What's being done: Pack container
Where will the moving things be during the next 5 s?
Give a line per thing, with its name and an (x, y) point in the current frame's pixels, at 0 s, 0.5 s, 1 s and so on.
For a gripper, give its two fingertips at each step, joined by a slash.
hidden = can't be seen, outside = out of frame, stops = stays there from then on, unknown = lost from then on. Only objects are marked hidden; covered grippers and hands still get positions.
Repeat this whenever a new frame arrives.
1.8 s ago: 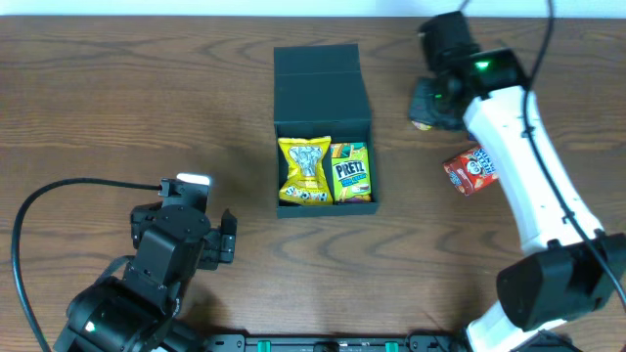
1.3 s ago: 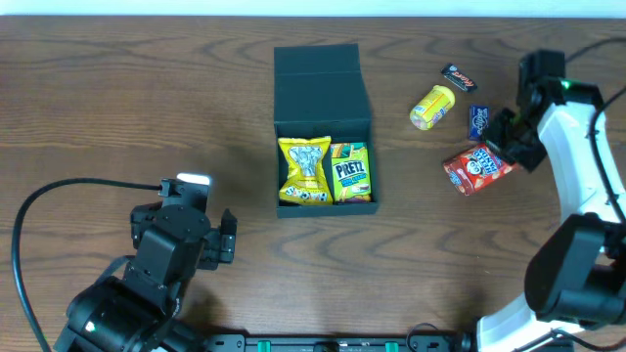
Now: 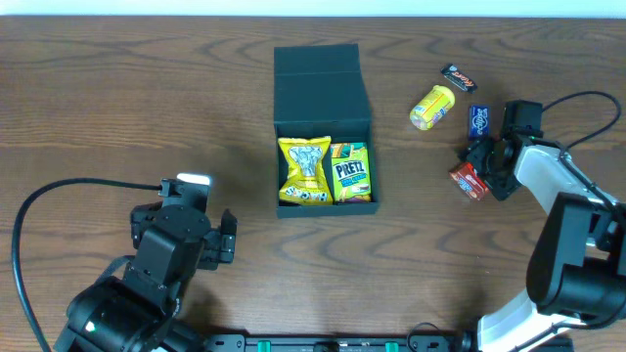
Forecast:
red Hello Panda box: (484, 171) (475, 146) (465, 121) (376, 126) (354, 147) (356, 157) (351, 168) stops
right gripper: (468, 155)/(496, 191) (460, 134)/(487, 164) (452, 113)/(477, 137) (362, 126)/(391, 131) (338, 150)/(370, 150) (339, 160)/(372, 159) (332, 163)/(374, 161) (330, 138)/(375, 137) (308, 144)/(347, 141) (316, 158)/(343, 156) (314, 158)/(342, 156)

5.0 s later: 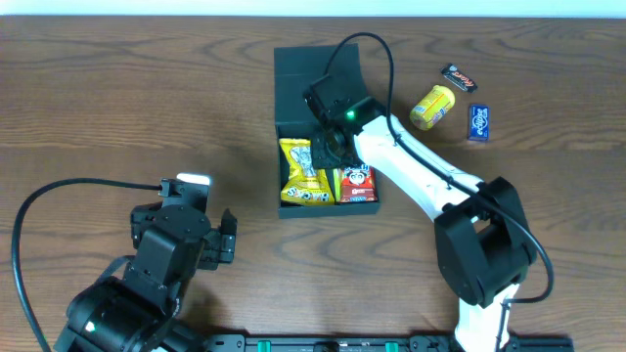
yellow candy bottle: (432, 108) (432, 108) (432, 108) (432, 108) (432, 108) (430, 95) (407, 93) (353, 107) (317, 120) (311, 129) (306, 132)
right gripper: (314, 158)/(342, 156) (363, 111)/(398, 128) (412, 65)/(454, 100) (409, 82)/(451, 120) (411, 96)/(443, 126) (411, 85)/(442, 111) (388, 85)/(420, 102) (331, 101)/(368, 104) (306, 112)/(324, 121) (317, 113)/(307, 142) (312, 115)/(310, 142)

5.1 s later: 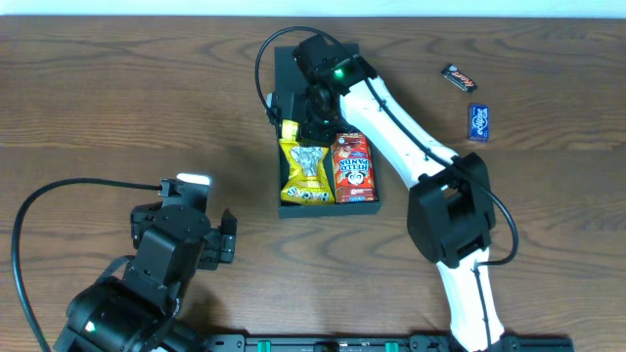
right gripper: (311, 117)/(309, 145) (314, 127)/(309, 156) (313, 108)/(306, 144) (314, 108)/(308, 140) (316, 104)/(314, 133) (319, 92)/(326, 122) (335, 84)/(348, 115) (401, 93)/(408, 122) (467, 102)/(469, 130) (477, 101)/(477, 131) (474, 103)/(473, 136)

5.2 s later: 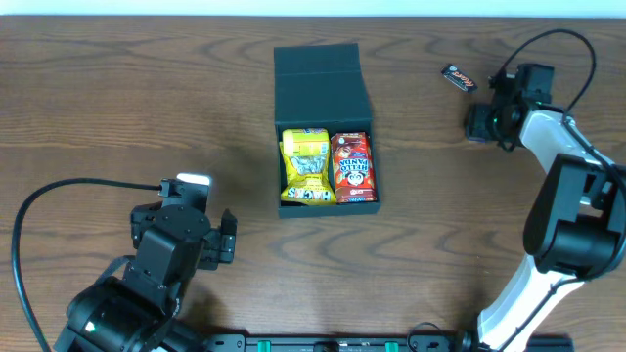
blue Eclipse gum pack: (478, 122) (469, 117) (460, 112) (426, 117) (352, 136) (306, 152) (302, 163) (299, 171) stops
right gripper: (472, 105)/(471, 140) (466, 100)/(465, 133) (460, 96)/(458, 127) (429, 102)/(426, 131) (362, 123)/(357, 150) (320, 137)/(315, 162) (316, 140)/(316, 165) (315, 137)/(318, 163) (337, 112)/(344, 139) (399, 74)/(411, 101) (442, 62)/(450, 89)

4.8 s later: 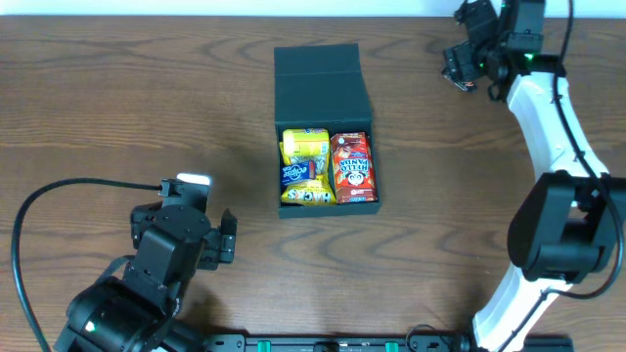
small black Mars bar: (459, 77) hidden hidden hidden hidden (454, 78) (452, 66) (385, 96) (321, 147) (307, 179) (310, 186)
right gripper: (447, 56)/(456, 83) (434, 70)/(441, 97) (440, 73)/(446, 102) (446, 74)/(450, 102) (451, 75)/(454, 102) (456, 74)/(458, 99) (455, 62)/(458, 88) (392, 88)/(398, 114) (330, 136)/(330, 157) (310, 167)/(305, 183) (322, 155)/(321, 173)

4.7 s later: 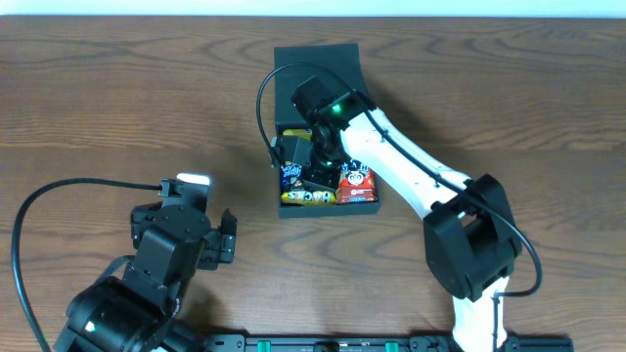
left gripper: (140, 208)/(228, 210) (139, 210)/(227, 213) (138, 211)/(226, 215) (139, 209)/(227, 213) (155, 171)/(241, 172) (190, 104)/(246, 108) (229, 75)/(242, 85) (259, 89)/(263, 95) (271, 93)/(273, 99) (271, 84)/(272, 92) (270, 63)/(272, 73)
right gripper: (310, 172)/(305, 188) (330, 143)/(331, 163) (351, 115)/(358, 139) (374, 91)/(384, 118) (396, 83)/(398, 108) (396, 80)/(397, 98) (389, 87)/(390, 95) (373, 94)/(374, 99) (368, 92)/(369, 98) (368, 84)/(369, 93) (369, 80)/(368, 94)

